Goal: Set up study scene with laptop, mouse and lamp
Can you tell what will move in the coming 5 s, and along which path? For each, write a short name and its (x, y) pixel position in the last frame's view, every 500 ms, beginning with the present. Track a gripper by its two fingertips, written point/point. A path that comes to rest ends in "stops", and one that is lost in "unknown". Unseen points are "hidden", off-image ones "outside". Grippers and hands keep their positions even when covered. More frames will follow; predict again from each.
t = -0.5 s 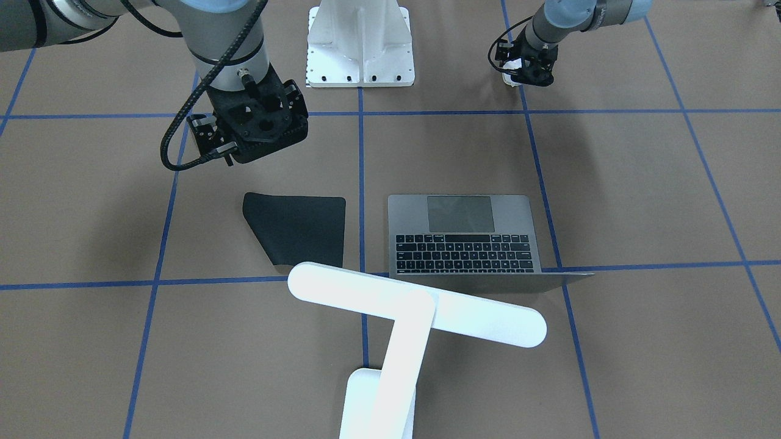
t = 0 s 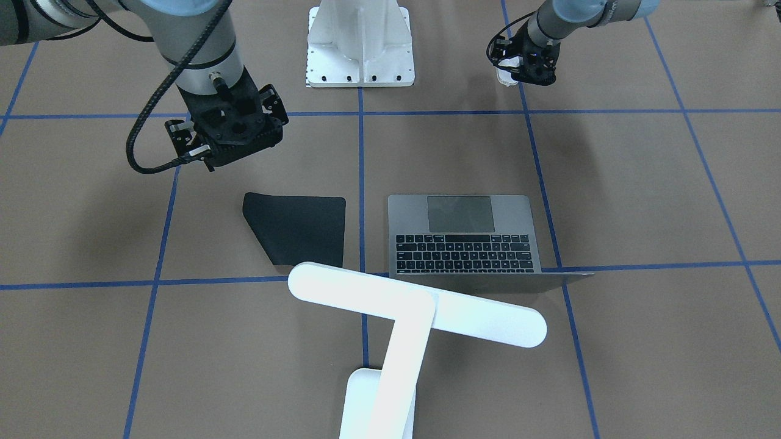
white computer mouse: (508, 72) (485, 98) (462, 124) (438, 150) (383, 181) (328, 213) (307, 226) (305, 229) stops
robot's left gripper: (518, 66)/(496, 62) (493, 97)/(470, 92) (464, 133)/(439, 128) (431, 156)/(405, 150) (378, 178)/(350, 172) (334, 210)/(304, 206) (319, 219)/(289, 215) (319, 213)/(290, 209) (332, 213)/(287, 206) (392, 202)/(345, 193) (506, 208)/(458, 195)
robot's right gripper: (265, 144)/(211, 166) (206, 165)/(144, 188) (183, 173)/(120, 197) (165, 196)/(101, 221) (128, 212)/(61, 235) (116, 213)/(48, 235) (111, 214)/(42, 235) (109, 214)/(40, 235) (100, 214)/(31, 234) (24, 214)/outside outside

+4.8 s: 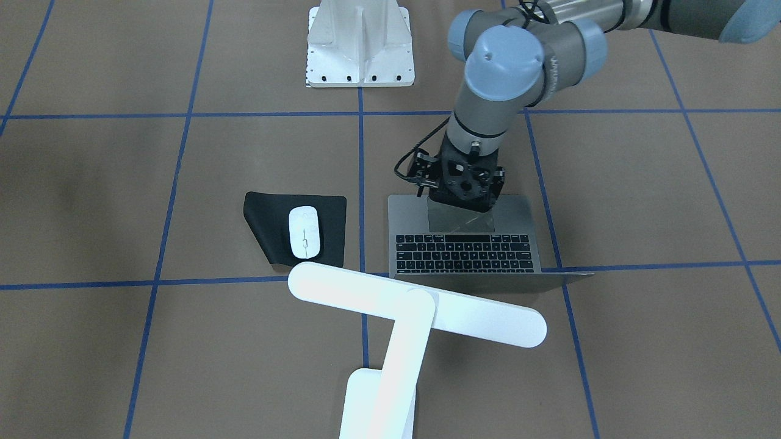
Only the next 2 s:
robot's left gripper: (468, 204)/(421, 192) (618, 222)/(568, 206) (753, 208)/(702, 193) outside/(768, 159) outside/(778, 137)

